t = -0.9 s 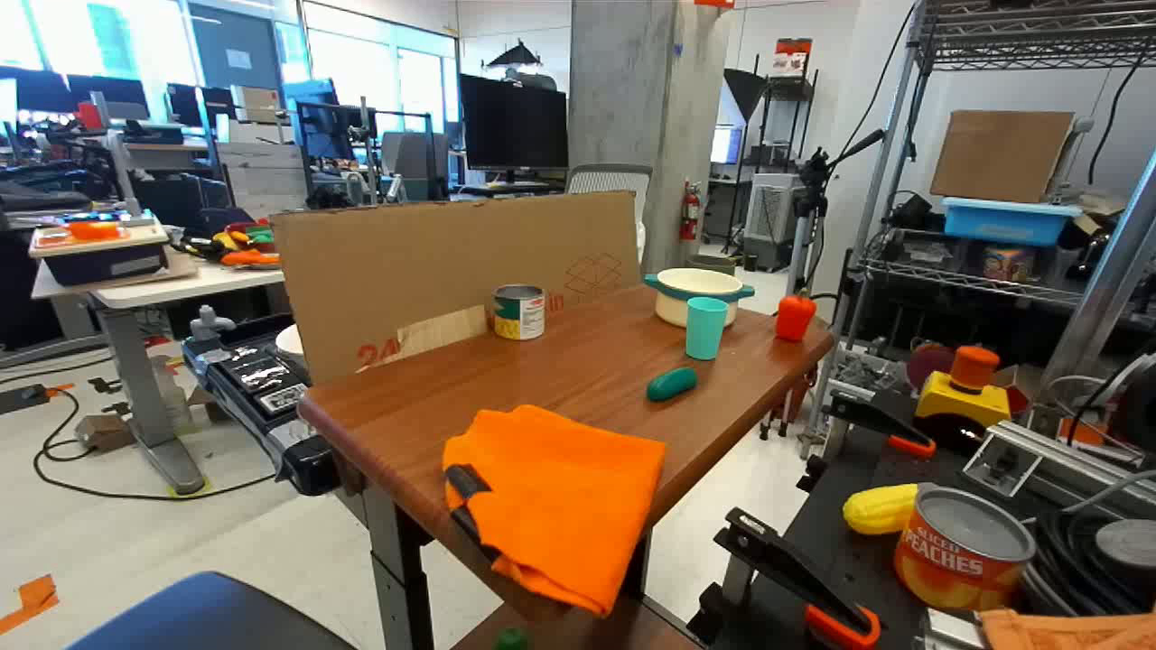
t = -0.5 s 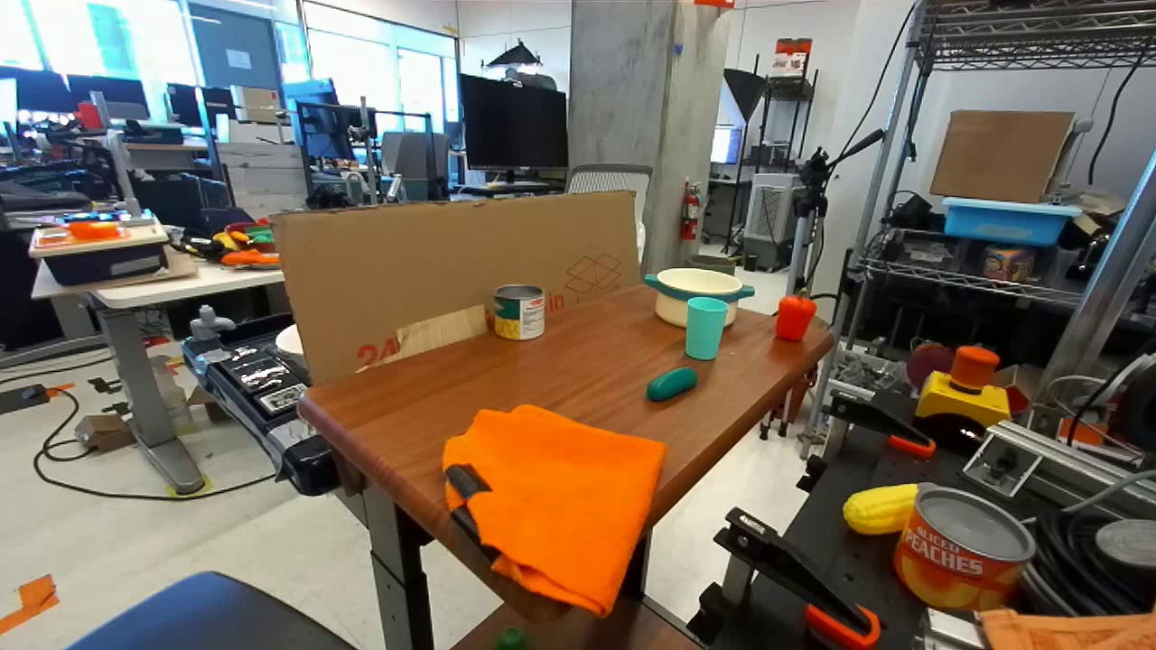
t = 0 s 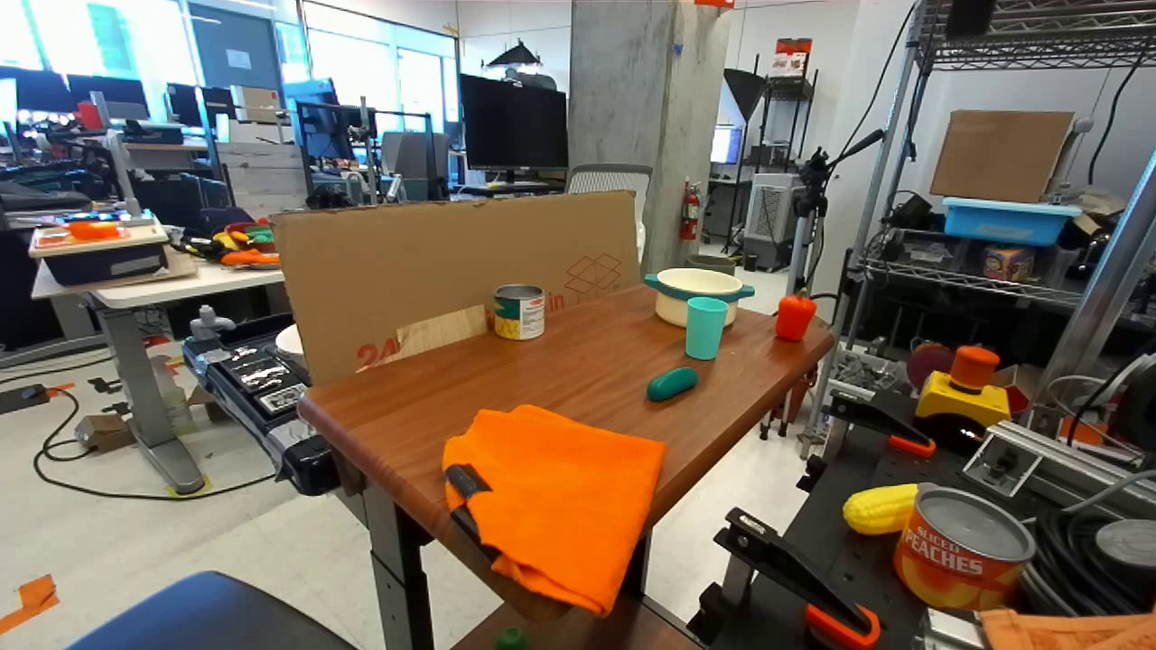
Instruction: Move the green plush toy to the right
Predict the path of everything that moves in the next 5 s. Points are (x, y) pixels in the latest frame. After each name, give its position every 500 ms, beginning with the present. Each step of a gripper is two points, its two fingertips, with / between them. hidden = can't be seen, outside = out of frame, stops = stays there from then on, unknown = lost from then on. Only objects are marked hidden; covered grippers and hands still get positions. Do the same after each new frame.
green plush toy: (672, 385) (672, 385) (672, 385) (672, 384) (671, 384) (670, 383) (641, 335) (606, 276) (579, 219) (615, 225) (639, 266)
gripper: (961, 37)/outside (757, 174)/(670, 132) (672, 267)/(585, 230) (688, 334)/(603, 307) (693, 373)/(611, 350) (689, 388)/(615, 368) (662, 387)/(631, 381) (618, 347)/(600, 346) (573, 255)/(565, 254) (612, 255)/(605, 255) (646, 290)/(640, 292)

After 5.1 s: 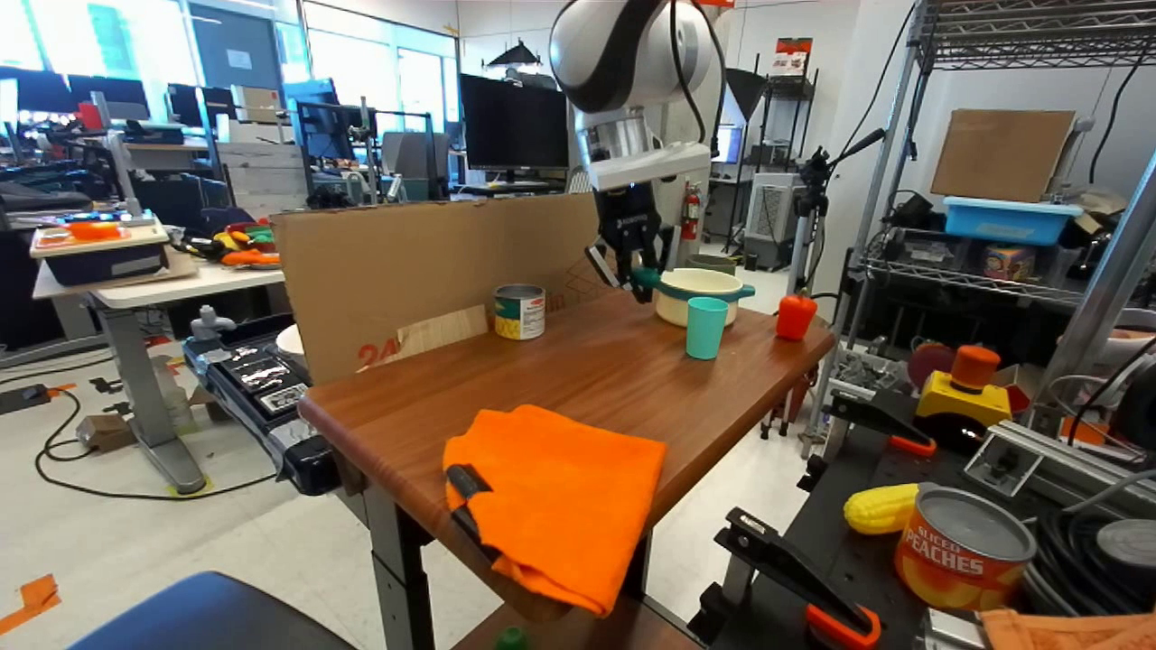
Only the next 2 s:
green plush toy: (645, 278) (627, 297) (623, 309) stops
gripper: (648, 305)/(642, 307) (633, 330)/(627, 332) (636, 319)/(611, 329) (631, 287)/(579, 308) (631, 275)/(577, 295)

